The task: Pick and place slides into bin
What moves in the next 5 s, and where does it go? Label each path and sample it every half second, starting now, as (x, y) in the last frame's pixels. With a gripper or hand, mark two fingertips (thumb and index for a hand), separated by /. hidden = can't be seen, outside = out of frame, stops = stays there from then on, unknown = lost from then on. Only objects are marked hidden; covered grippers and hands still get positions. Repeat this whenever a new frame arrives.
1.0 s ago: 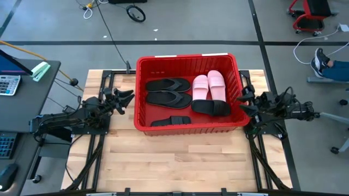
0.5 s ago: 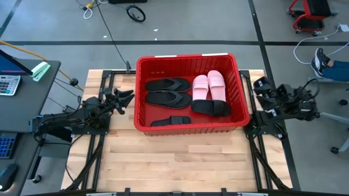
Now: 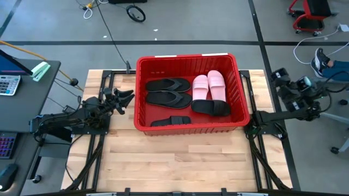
hand on the right: outside outside (178, 167)/(172, 150) (163, 132)/(163, 119) (157, 128)/(158, 120) (157, 128)/(158, 120) (157, 128)/(158, 119) (160, 142)/(157, 132) (164, 163)/(155, 152) outside outside
robot's right gripper: (281, 87)/(277, 79) (299, 81)/(294, 73) (299, 81)/(294, 72) (264, 94)/(262, 86) (247, 96)/(246, 89) (234, 104)/(233, 98) (224, 109)/(223, 103) (222, 111)/(222, 104) stops

